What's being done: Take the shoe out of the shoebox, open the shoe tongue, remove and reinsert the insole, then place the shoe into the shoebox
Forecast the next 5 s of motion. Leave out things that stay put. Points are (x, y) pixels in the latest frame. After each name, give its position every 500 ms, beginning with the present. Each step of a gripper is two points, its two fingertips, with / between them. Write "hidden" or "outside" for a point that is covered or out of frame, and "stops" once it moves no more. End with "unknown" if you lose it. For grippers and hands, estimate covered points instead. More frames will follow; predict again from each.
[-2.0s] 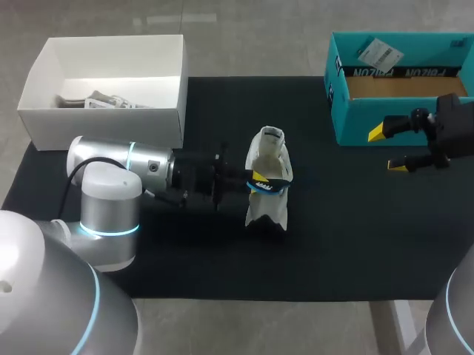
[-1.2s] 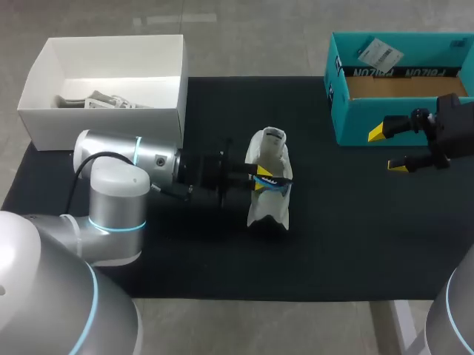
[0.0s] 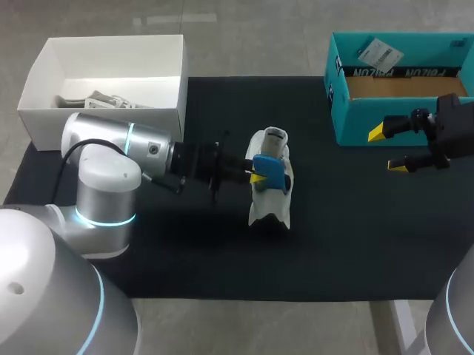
robot's left gripper: (266, 176)/(266, 177) (269, 166)/(269, 167) (268, 168)/(268, 172) (267, 166)/(265, 180) (267, 172)/(267, 174) (268, 175)/(268, 176) (272, 166)/(270, 179) (267, 177)/(266, 179) (268, 177)/(268, 179) (271, 172)/(270, 181) (266, 174)/(264, 181)

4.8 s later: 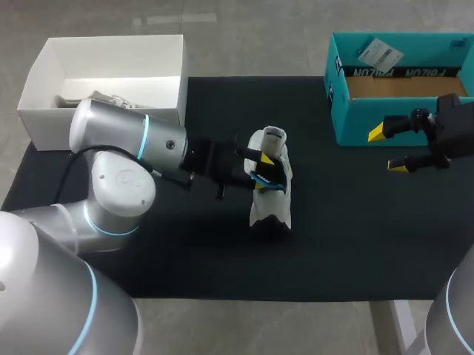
robot's left gripper: (272, 167)/(269, 183) (263, 177)/(263, 178) (266, 176)/(266, 177) (267, 171)/(267, 172) (264, 173)/(263, 182) (267, 180)/(267, 181) (272, 182)/(272, 184) (275, 181)/(275, 182) (271, 170)/(268, 185) (269, 171)/(264, 183) (266, 176)/(261, 186)

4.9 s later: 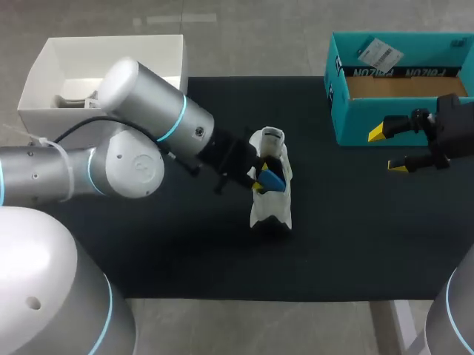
robot's left gripper: (267, 176)/(263, 185) (265, 181)/(265, 182) (271, 171)/(271, 172) (270, 175)/(264, 190) (270, 182)/(269, 183) (270, 176)/(269, 177) (271, 178)/(271, 179) (271, 177)/(270, 178) (275, 170)/(273, 179) (269, 178)/(268, 179) (266, 177)/(266, 178)

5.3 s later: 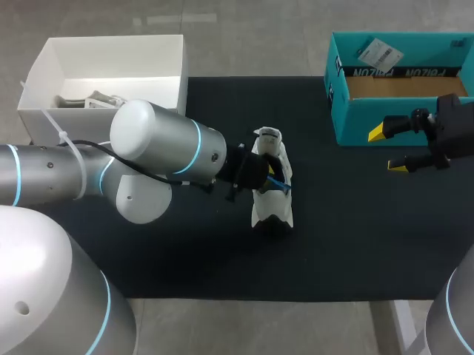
robot's left gripper: (270, 176)/(269, 179) (271, 171)/(267, 182) (266, 178)/(266, 178) (270, 178)/(270, 178) (265, 186)/(265, 186) (273, 182)/(270, 186) (272, 179)/(267, 188) (265, 188)/(264, 188) (267, 184)/(267, 184) (276, 165)/(261, 187) (273, 165)/(263, 175)

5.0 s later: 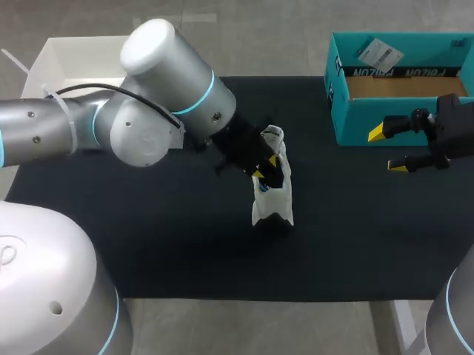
robot's left gripper: (273, 165)/(263, 175) (260, 165)/(260, 165) (261, 177)/(261, 177) (265, 181)/(265, 181) (267, 194)/(267, 194) (271, 188)/(271, 188) (266, 182)/(266, 182) (267, 179)/(267, 179) (263, 180)/(263, 180) (265, 194)/(265, 194) (275, 191)/(275, 191)

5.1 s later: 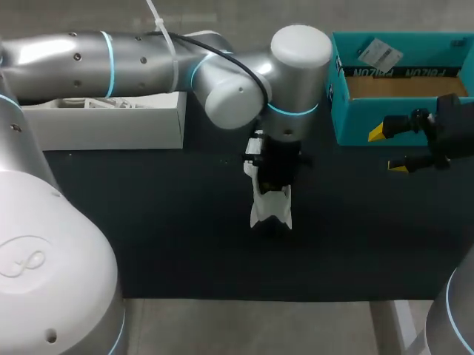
robot's left gripper: (272, 188)/(272, 188) (263, 199)/(263, 199) (274, 202)/(274, 202) (269, 199)/(269, 199) (272, 210)/(272, 210) (275, 184)/(275, 184) (273, 195)/(273, 195) (281, 176)/(281, 176) (275, 174)/(271, 174) (287, 169)/(257, 171) (289, 158)/(252, 161)

